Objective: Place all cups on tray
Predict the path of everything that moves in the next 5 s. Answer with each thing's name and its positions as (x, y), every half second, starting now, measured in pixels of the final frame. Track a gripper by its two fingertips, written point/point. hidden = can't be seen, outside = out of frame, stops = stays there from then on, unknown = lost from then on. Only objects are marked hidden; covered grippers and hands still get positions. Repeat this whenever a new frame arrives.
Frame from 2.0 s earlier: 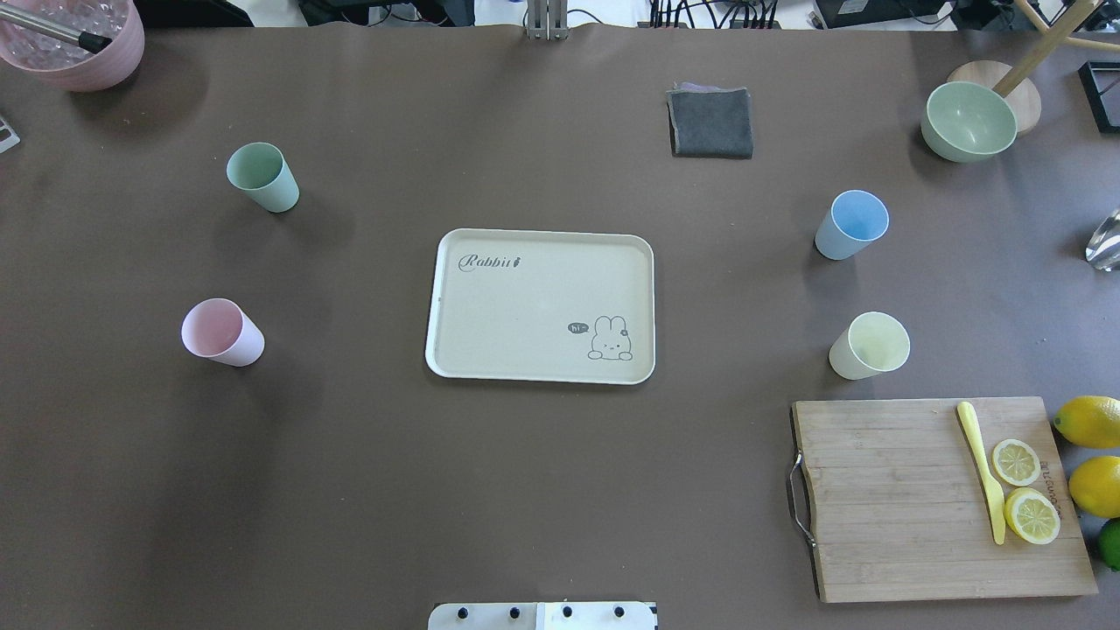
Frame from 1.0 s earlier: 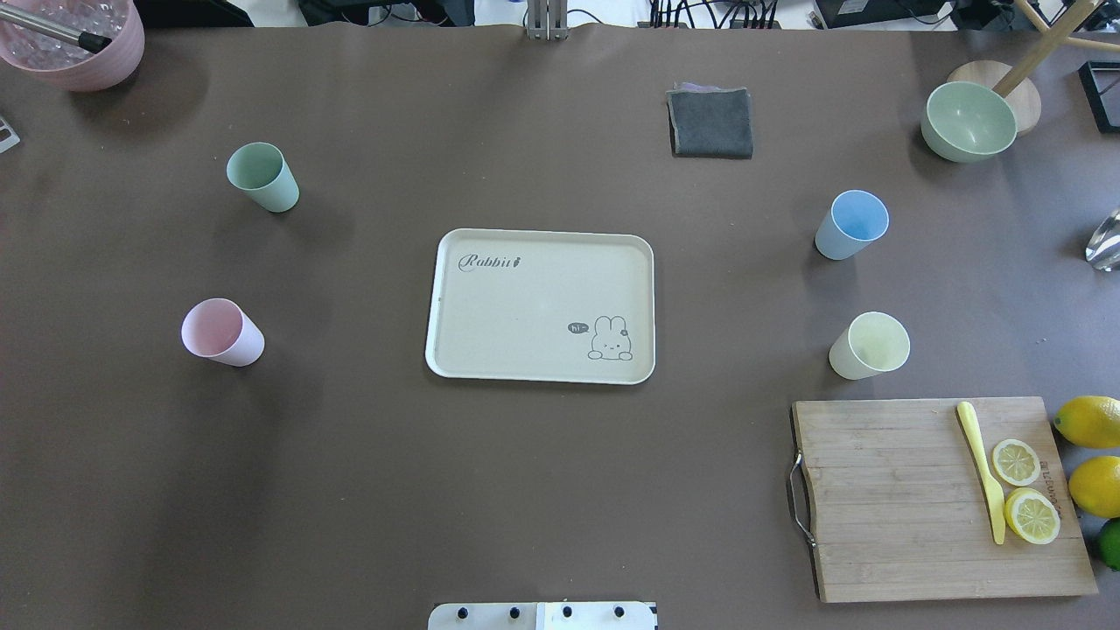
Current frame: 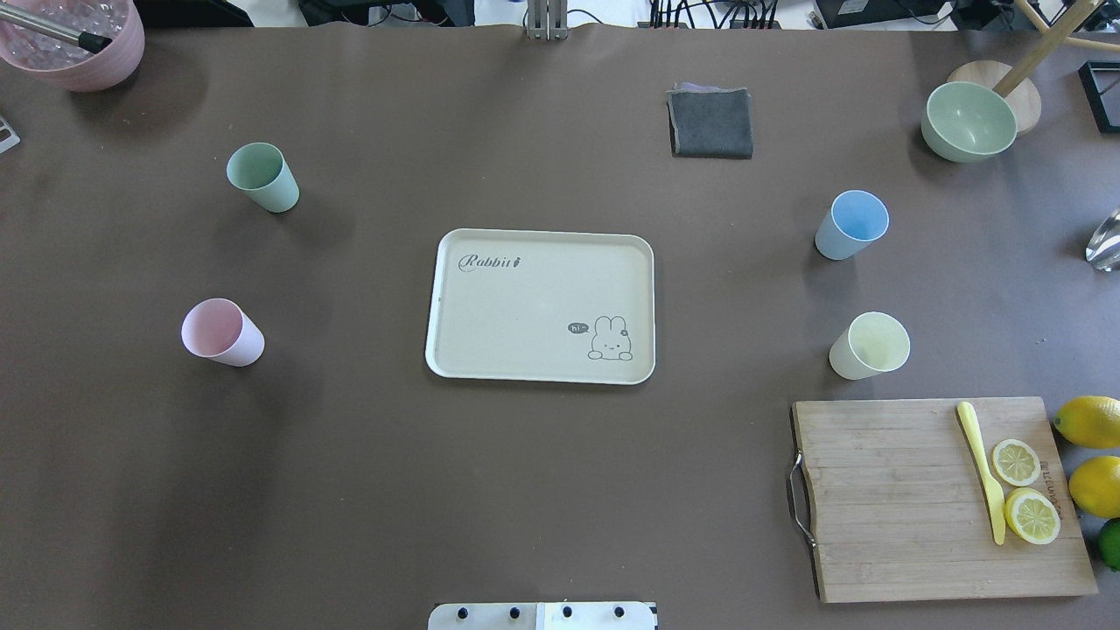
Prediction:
pink cup: (222, 333) (222, 333) (222, 333) (222, 333) (222, 333) (222, 333) (235, 328) (316, 306) (403, 290) (424, 300) (445, 309)
pale yellow cup: (870, 345) (870, 345) (870, 345) (870, 345) (862, 346) (819, 327) (744, 295) (671, 288) (625, 296) (622, 305) (619, 314)
robot's left gripper: outside outside outside/(37, 286) (35, 295)/(101, 303) (90, 305)/(154, 310) (150, 318)/(207, 321) (196, 329)/(209, 329) (275, 295)/(277, 295) (399, 292)/(401, 292) (429, 306)/(431, 306) (415, 305)/(450, 304)
robot's right gripper: outside (1082, 259)/outside (957, 287)/(1013, 285) (894, 322)/(947, 315) (876, 340)/(903, 335) (847, 322)/(849, 322) (773, 292)/(775, 292) (692, 281)/(694, 282) (646, 303)/(648, 303) (641, 310)/(648, 311) (624, 274)/(676, 283)

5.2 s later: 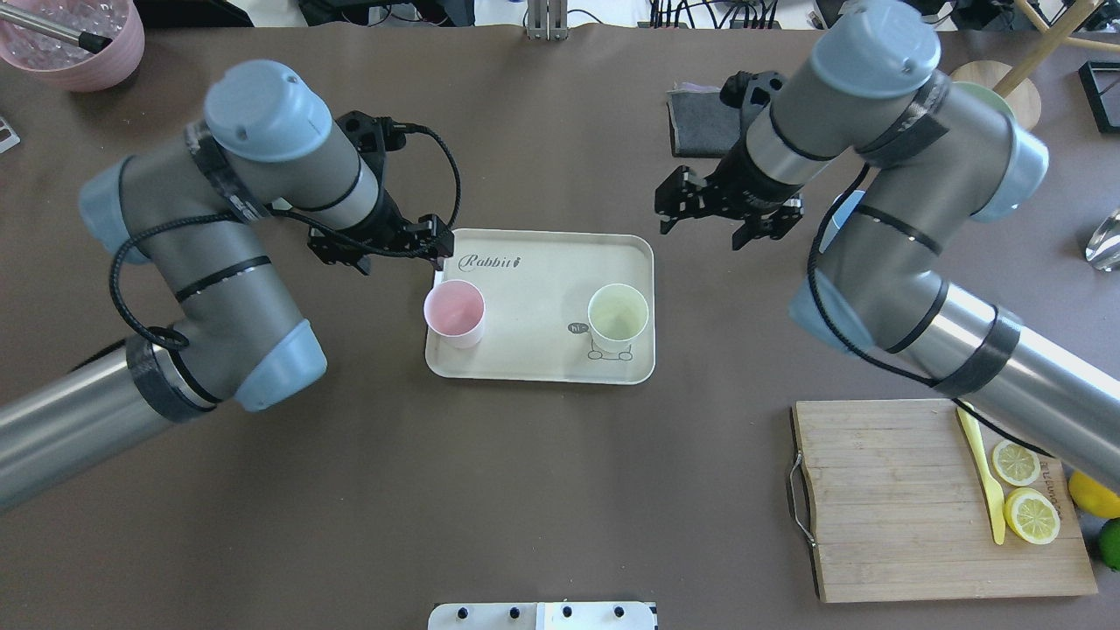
blue cup: (852, 224) (852, 224) (852, 224) (849, 224) (843, 223) (786, 187) (692, 191) (638, 229) (617, 251) stops
green cup: hidden hidden (263, 177) (263, 177) (262, 177) (261, 186) (309, 162) (398, 181) (455, 217) (468, 236) (465, 235)
robot's left gripper: (372, 267)/(435, 264) (242, 167)/(310, 174) (192, 146)/(259, 157) (186, 141)/(252, 151) (186, 151)/(246, 160) (223, 183)/(244, 187) (278, 169)/(281, 169) (383, 182)/(386, 182) (438, 227)/(440, 227) (432, 237)/(459, 237) (348, 191)/(415, 187)
robot's right gripper: (668, 228)/(734, 242) (841, 169)/(906, 171) (886, 190)/(947, 190) (868, 219)/(922, 219) (862, 228)/(873, 229) (811, 196)/(813, 196) (715, 191)/(717, 191) (655, 236)/(657, 236) (640, 261)/(642, 262) (627, 249)/(650, 252) (693, 174)/(755, 186)

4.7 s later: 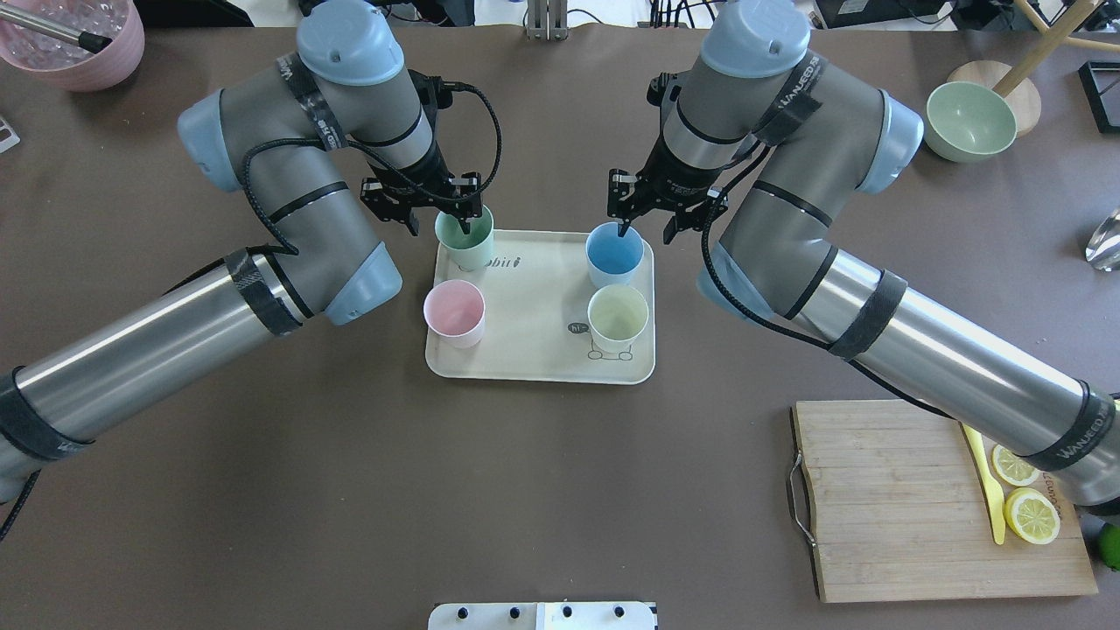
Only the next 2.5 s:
robot's left gripper: (417, 227)/(462, 226) (292, 176)/(360, 174) (48, 121)/(120, 140) outside outside outside
robot's right gripper: (628, 229)/(665, 235) (765, 160)/(828, 170) (994, 158)/(1055, 152) outside outside outside

